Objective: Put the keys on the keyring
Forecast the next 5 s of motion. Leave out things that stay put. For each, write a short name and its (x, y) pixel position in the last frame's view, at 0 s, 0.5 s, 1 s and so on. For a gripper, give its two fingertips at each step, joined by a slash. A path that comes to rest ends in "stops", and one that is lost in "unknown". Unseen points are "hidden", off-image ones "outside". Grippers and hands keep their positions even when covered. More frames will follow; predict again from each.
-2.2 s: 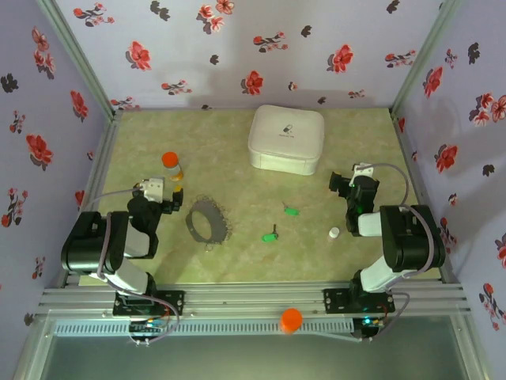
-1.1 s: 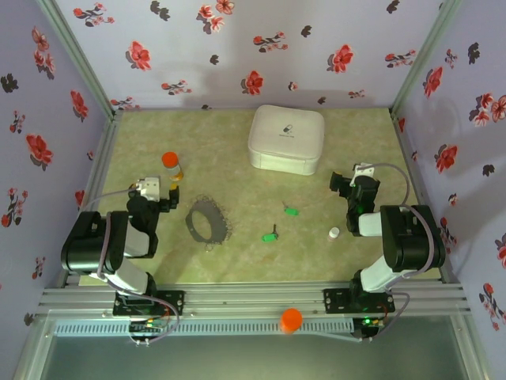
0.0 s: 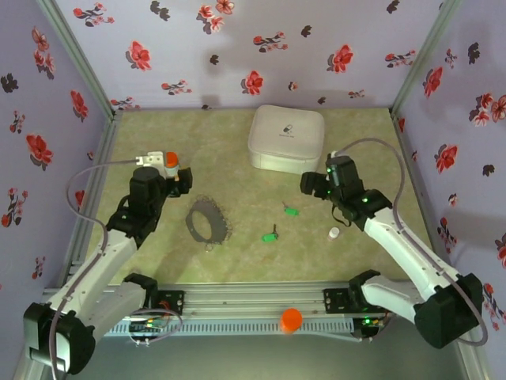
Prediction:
robot's left gripper: (154, 170)/(184, 168) (177, 207)/(205, 204) (185, 229)/(197, 227) (202, 237)/(206, 236) (213, 241)/(216, 241) (196, 223)/(203, 221) (189, 225)/(196, 222) stops
robot's right gripper: (308, 179)/(333, 183) (273, 205)/(297, 204) (268, 204)/(291, 205) (266, 205)/(289, 205) (266, 205)/(289, 205) (249, 224)/(267, 216) (242, 244)/(246, 234) (235, 248)/(236, 240) (232, 246)/(233, 240) stops

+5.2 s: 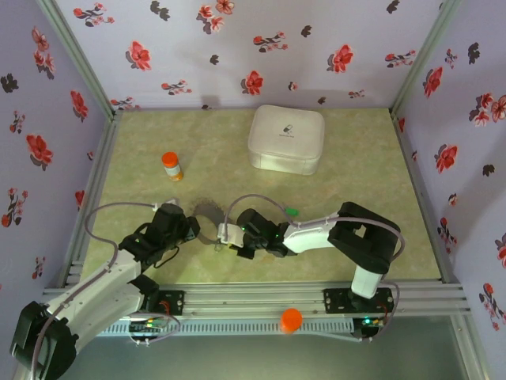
grey metal keyring plate: (210, 223) (214, 223) (218, 224) (221, 224) (221, 224) (222, 224) (223, 223) (224, 221) (224, 218) (227, 217) (232, 216)
robot's left gripper: (188, 226)/(195, 223) (196, 218)/(207, 217) (220, 221)/(227, 230) (229, 221)/(231, 228) (232, 226)/(233, 234) (234, 225)/(234, 232) (234, 227)/(234, 236) (235, 227)/(235, 234) (235, 228)/(235, 229) (236, 226)/(236, 226) (239, 225)/(239, 226)
robot's right gripper: (231, 242)/(231, 242) (233, 238)/(233, 238) (241, 231)/(241, 231) (244, 235)/(244, 234) (244, 234)/(244, 233) (243, 233)/(243, 233) (243, 232)/(244, 232) (241, 229)/(241, 229) (241, 230)/(241, 229) (248, 234)/(251, 224) (252, 232)/(252, 231)

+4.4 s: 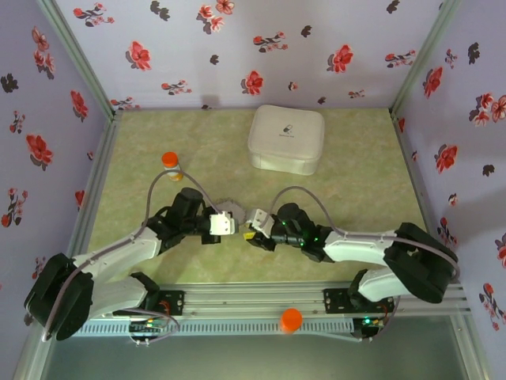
grey metal keyring plate: (226, 217) (232, 216) (236, 218) (239, 218) (240, 218) (238, 219) (236, 220) (233, 221) stops

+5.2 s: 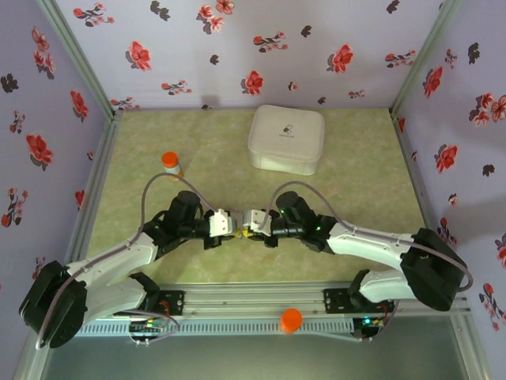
grey metal keyring plate: (233, 223) (235, 228) (235, 234) (236, 233) (237, 233) (237, 234) (237, 235) (238, 235) (237, 234) (236, 234) (248, 236)
robot's left gripper: (240, 231)/(240, 231) (244, 226)/(244, 227) (247, 225)/(247, 226) (246, 225)/(246, 226) (246, 225)/(246, 226) (246, 224)/(246, 225) (246, 225)/(246, 225) (245, 225)/(246, 225) (245, 225)/(245, 225) (245, 226)/(245, 226) (243, 219)/(244, 224)
robot's right gripper: (245, 231)/(245, 229) (255, 232)/(256, 226) (253, 230)/(254, 223) (258, 232)/(261, 221) (252, 239)/(255, 226) (249, 242)/(252, 229) (247, 249)/(249, 236) (254, 235)/(257, 224) (251, 231)/(253, 223) (248, 225)/(249, 223) (246, 222)/(246, 222)

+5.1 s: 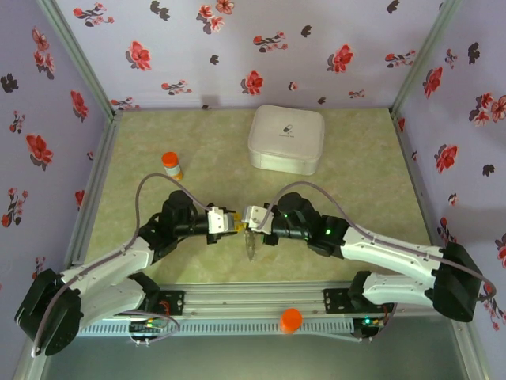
robot's right gripper: (246, 222)/(246, 222) (245, 223)/(245, 222) (245, 223)/(245, 222) (255, 223)/(257, 212) (252, 222)/(253, 216) (251, 222)/(252, 216) (251, 222)/(251, 217) (249, 222)/(249, 221) (247, 225)/(247, 224) (254, 222)/(255, 216) (253, 220)/(255, 213)

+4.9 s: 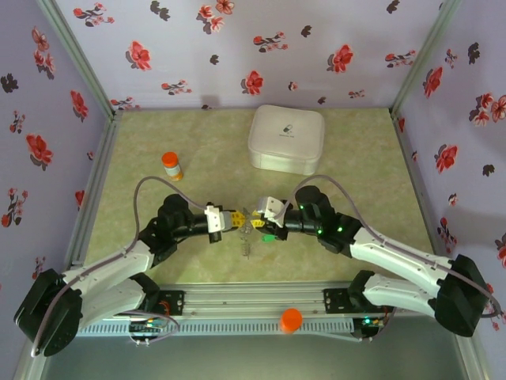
grey metal keyring plate: (246, 232) (247, 230) (247, 227) (247, 227) (247, 228) (246, 218) stops
robot's left gripper: (245, 219)/(245, 219) (246, 216)/(246, 217) (244, 214)/(244, 215) (245, 215)/(245, 215) (245, 215)/(245, 215) (243, 205)/(243, 205) (242, 206)/(242, 206) stops
robot's right gripper: (253, 221)/(254, 214) (260, 217)/(262, 209) (261, 219)/(264, 211) (259, 222)/(262, 214) (260, 218)/(263, 211) (282, 216)/(288, 214) (281, 236)/(289, 234) (276, 237)/(281, 236) (276, 237)/(278, 236) (277, 236)/(278, 236) (276, 221)/(276, 221)

